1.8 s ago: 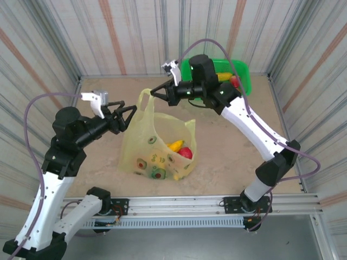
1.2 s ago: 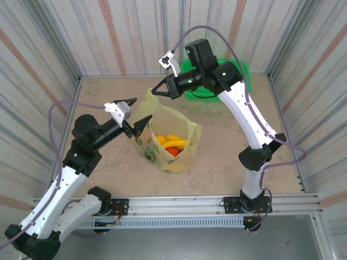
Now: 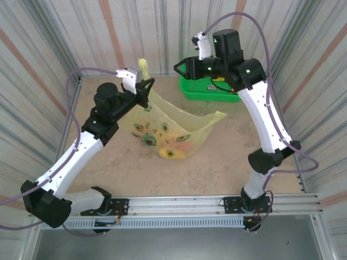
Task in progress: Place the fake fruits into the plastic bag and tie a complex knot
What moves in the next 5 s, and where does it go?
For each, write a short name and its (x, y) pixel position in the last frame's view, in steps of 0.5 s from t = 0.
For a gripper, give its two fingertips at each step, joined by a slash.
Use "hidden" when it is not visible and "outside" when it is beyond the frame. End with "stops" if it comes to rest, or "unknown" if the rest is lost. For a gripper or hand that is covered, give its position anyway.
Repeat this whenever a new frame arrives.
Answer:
yellow avocado-print plastic bag: (165, 125) (155, 119) (156, 119) (163, 117) (174, 119) (179, 121) (181, 121) (181, 120) (181, 119) (181, 121) (180, 122)
robot's left gripper: (153, 80)/(153, 80) (147, 87)/(147, 87) (146, 87)/(146, 87) (144, 89)/(144, 89) (153, 96)/(153, 96) (159, 95)/(159, 95) (163, 97)/(163, 97) (161, 96)/(167, 101) (159, 95)/(169, 107) (160, 93)/(170, 106) (167, 96)/(173, 104)
robot's right gripper: (175, 69)/(186, 67) (199, 98)/(217, 98) (188, 91)/(203, 90) (200, 79)/(200, 79) (204, 84)/(207, 84) (183, 79)/(197, 73) (153, 84)/(164, 80) (155, 80)/(155, 80) (157, 80)/(157, 80) (159, 87)/(159, 87) (158, 90)/(158, 90)

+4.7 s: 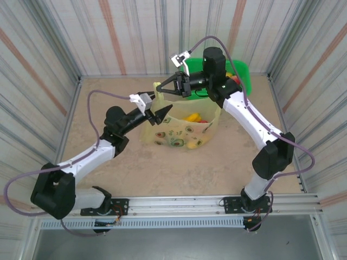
robot's left gripper: (161, 92)/(171, 105) (168, 98)/(171, 103) (172, 103)/(172, 104) (172, 103)/(176, 112) (178, 103)/(183, 113) (180, 106)/(181, 107) (180, 109)/(180, 110) (179, 111)/(179, 111) (169, 105)/(169, 105) (163, 102)/(163, 102) (165, 103)/(165, 103)
robot's right gripper: (158, 89)/(158, 89) (159, 90)/(159, 90) (172, 87)/(172, 87) (174, 84)/(174, 84) (172, 87)/(172, 87) (176, 89)/(176, 89) (184, 90)/(184, 90) (186, 92)/(188, 88) (209, 101)/(224, 89) (211, 93)/(222, 85) (198, 90)/(202, 82)

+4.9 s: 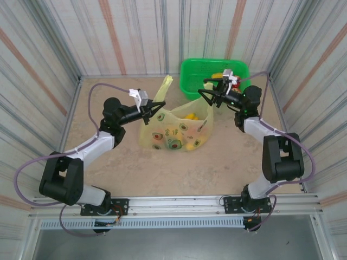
yellow avocado-print plastic bag: (176, 123) (177, 123) (177, 122) (171, 124) (165, 126) (165, 127) (164, 127) (163, 128) (181, 130) (180, 135) (180, 135)
robot's left gripper: (165, 103)/(165, 103) (165, 103)/(165, 103) (171, 104)/(171, 104) (157, 93)/(157, 93) (153, 90)/(153, 90) (155, 91)/(155, 91) (155, 92)/(155, 92) (156, 93)/(156, 93) (175, 100)/(175, 100) (181, 109)/(181, 109) (182, 110)/(182, 110)
robot's right gripper: (199, 90)/(204, 80) (198, 98)/(200, 93) (186, 95)/(186, 95) (185, 114)/(194, 108) (202, 129)/(216, 111) (191, 122)/(199, 106) (183, 124)/(188, 110) (184, 124)/(186, 119) (192, 101)/(192, 101) (191, 110)/(191, 110) (190, 109)/(190, 109)

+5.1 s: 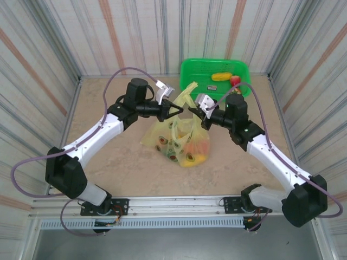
yellow avocado-print plastic bag: (181, 135) (179, 136) (178, 136) (178, 137) (178, 137) (178, 138) (179, 138) (177, 139) stops
robot's left gripper: (182, 111)/(182, 111) (183, 113)/(185, 114) (183, 112)/(186, 116) (183, 111)/(186, 114) (183, 109)/(186, 114) (185, 110)/(187, 113) (185, 115)/(188, 119) (176, 117)/(178, 119) (179, 117)/(180, 118) (175, 115)/(178, 117) (176, 118)/(176, 118)
robot's right gripper: (189, 109)/(189, 109) (183, 112)/(183, 112) (183, 112)/(183, 112) (178, 117)/(178, 117) (186, 111)/(186, 111) (188, 113)/(188, 113) (191, 112)/(191, 112) (189, 115)/(189, 115) (179, 115)/(179, 115) stops

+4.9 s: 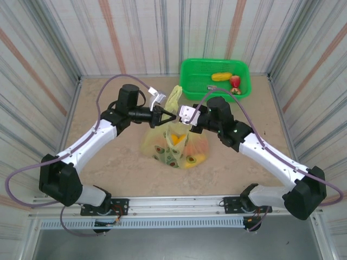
robot's right gripper: (180, 114)/(180, 114) (179, 114)/(179, 114) (176, 119)/(176, 119) (176, 121)/(176, 121) (179, 120)/(179, 120) (172, 118)/(172, 118) (173, 122)/(175, 114) (175, 124)/(180, 113) (177, 117)/(177, 117) (180, 119)/(180, 119) (177, 122)/(178, 118)

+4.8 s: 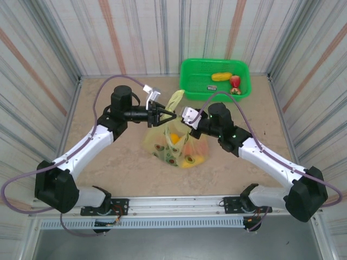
robot's left gripper: (174, 113)/(176, 117) (175, 114)/(175, 115) (174, 110)/(176, 115) (174, 111)/(176, 114) (175, 112)/(176, 115) (175, 114)/(175, 114) (176, 117)/(176, 117) (176, 116)/(176, 116) (177, 117)/(177, 117) (177, 120)/(177, 120) (177, 120)/(177, 120)
robot's right gripper: (179, 119)/(179, 119) (177, 120)/(177, 120) (177, 116)/(177, 116) (170, 118)/(170, 118) (172, 115)/(172, 115) (173, 120)/(176, 111) (174, 106)/(181, 93) (176, 104)/(176, 104) (181, 106)/(182, 105) (173, 103)/(175, 98) (177, 102)/(177, 102)

